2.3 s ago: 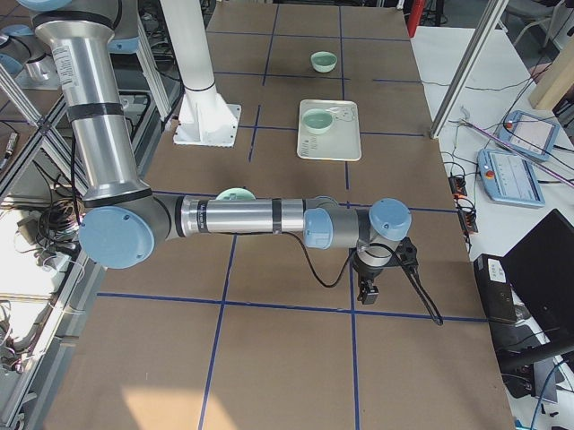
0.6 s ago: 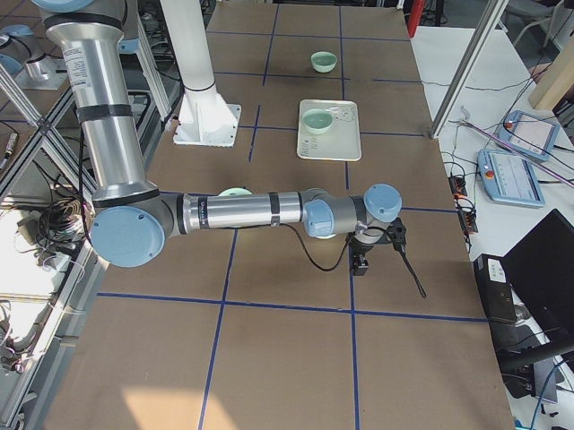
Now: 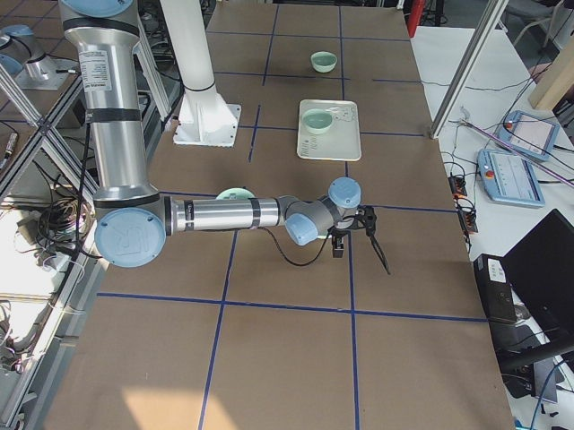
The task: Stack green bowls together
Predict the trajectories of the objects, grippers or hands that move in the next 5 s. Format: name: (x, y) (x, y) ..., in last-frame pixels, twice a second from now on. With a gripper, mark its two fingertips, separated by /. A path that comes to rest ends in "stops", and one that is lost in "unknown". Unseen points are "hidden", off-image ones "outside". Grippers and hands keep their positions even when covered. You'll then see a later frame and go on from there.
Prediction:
small green bowl: (324, 225) (324, 221) (325, 217) (326, 214) (324, 160) (322, 122) (318, 115) stops
right gripper: (337, 257)/(337, 250) (333, 250)/(333, 243) (328, 242)/(328, 236) (323, 235)/(323, 228) (321, 177)/(322, 172) (317, 136)/(318, 132) (312, 126)/(315, 121) (311, 127)/(315, 122) (314, 126)/(318, 120) (319, 123)/(322, 118) (323, 129)/(326, 124)
left gripper: outside outside outside outside outside outside (325, 16)/(325, 13) (323, 25)/(323, 21) (323, 33)/(323, 29) (322, 43)/(322, 39) (322, 51)/(322, 47)

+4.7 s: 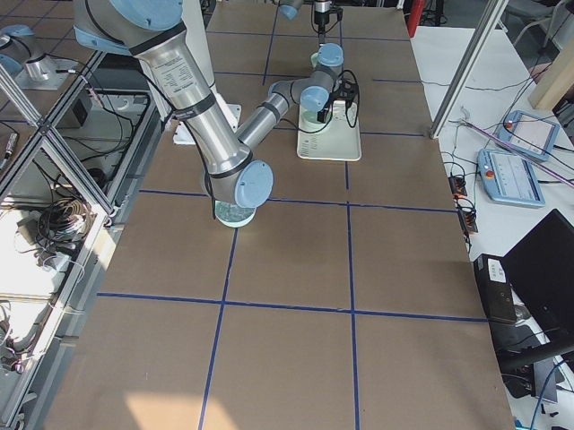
small green bowl: (324, 62) (324, 62) (324, 62) (324, 65) (324, 78) (324, 91) (324, 103) (320, 107) (317, 111) stops
right gripper: (320, 123)/(324, 117) (324, 132)/(327, 127) (327, 138)/(331, 134) (329, 142)/(332, 138) (331, 157)/(334, 152) (333, 172)/(336, 167) (335, 185)/(338, 181) (335, 185)/(338, 181) (336, 187)/(339, 182) (338, 190)/(340, 185) (348, 221)/(349, 216)
left gripper: (322, 46)/(322, 42) (322, 54)/(322, 50) (323, 59)/(323, 56) (324, 61)/(324, 58) (324, 74)/(324, 71) (324, 87)/(324, 84) (324, 100)/(324, 96) (320, 103)/(320, 99) (319, 101)/(319, 97) (323, 90)/(323, 85) outside

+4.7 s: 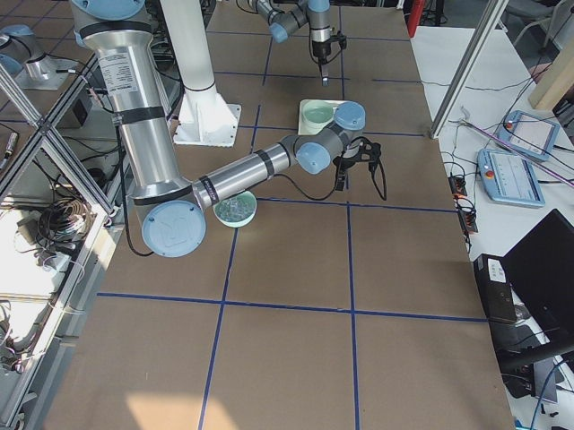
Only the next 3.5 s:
right gripper: (339, 191)/(341, 186) (353, 236)/(353, 231) (367, 279)/(365, 275) stops

